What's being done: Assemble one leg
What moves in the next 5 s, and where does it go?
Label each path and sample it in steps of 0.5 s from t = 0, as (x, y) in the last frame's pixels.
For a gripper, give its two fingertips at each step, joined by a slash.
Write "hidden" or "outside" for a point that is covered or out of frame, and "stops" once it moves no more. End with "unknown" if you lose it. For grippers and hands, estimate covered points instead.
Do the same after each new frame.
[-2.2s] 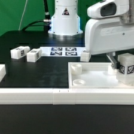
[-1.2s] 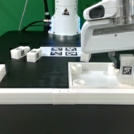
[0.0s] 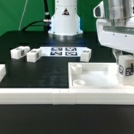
gripper: (124, 65)/outside (119, 65)/outside (118, 68)/outside (119, 69)/outside (124, 68)/outside (121, 68)/outside (123, 67)/(132, 69) (126, 66)/(132, 70) (119, 65)/outside (119, 66)/outside (118, 69)/outside

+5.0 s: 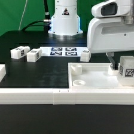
gripper: (118, 69)/outside (123, 68)/outside (122, 68)/outside (121, 68)/(132, 69) (125, 66)/(131, 70) (128, 66)/(130, 70) (126, 64)/outside (121, 64)/outside (117, 66)/outside (123, 67)/outside (124, 68)/outside

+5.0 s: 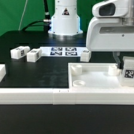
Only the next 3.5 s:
gripper: (124, 68)/outside (123, 67)/outside (123, 67)/(133, 70) (127, 66)/(132, 70) (129, 66)/(130, 71) (129, 64)/(131, 73) stops

